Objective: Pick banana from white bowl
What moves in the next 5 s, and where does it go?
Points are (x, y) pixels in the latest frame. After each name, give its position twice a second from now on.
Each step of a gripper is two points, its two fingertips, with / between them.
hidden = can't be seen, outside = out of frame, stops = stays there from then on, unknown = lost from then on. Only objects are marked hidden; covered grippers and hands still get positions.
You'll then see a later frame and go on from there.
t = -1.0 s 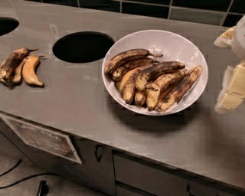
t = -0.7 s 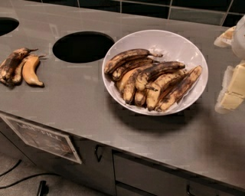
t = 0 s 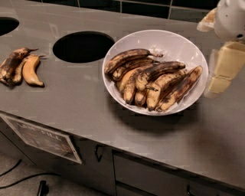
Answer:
robot gripper: (209, 95)/(199, 29) (196, 91)/(183, 27) (190, 91)/(177, 33) (185, 92)/(174, 39) (181, 93)/(170, 43) (177, 93)/(167, 48) (175, 92)/(166, 52) (173, 90)/(166, 57) (171, 89)/(163, 59) (169, 86)/(163, 60) (166, 82)/(162, 62)

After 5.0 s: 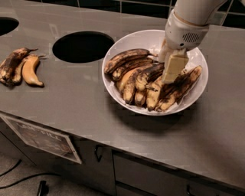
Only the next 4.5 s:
dark spotted banana: (157, 73) (157, 73) (157, 73) (157, 73) (157, 72) (156, 71) (156, 71) (156, 71) (156, 70) (155, 67)
robot gripper: (166, 82)/(162, 62) (166, 82)/(161, 63) (166, 82)/(161, 63) (165, 79)/(161, 63) (164, 78)/(160, 63) (163, 79)/(160, 63) (163, 79)/(159, 64) (163, 74)/(160, 62) (162, 70)/(159, 60) (162, 67)/(159, 57)

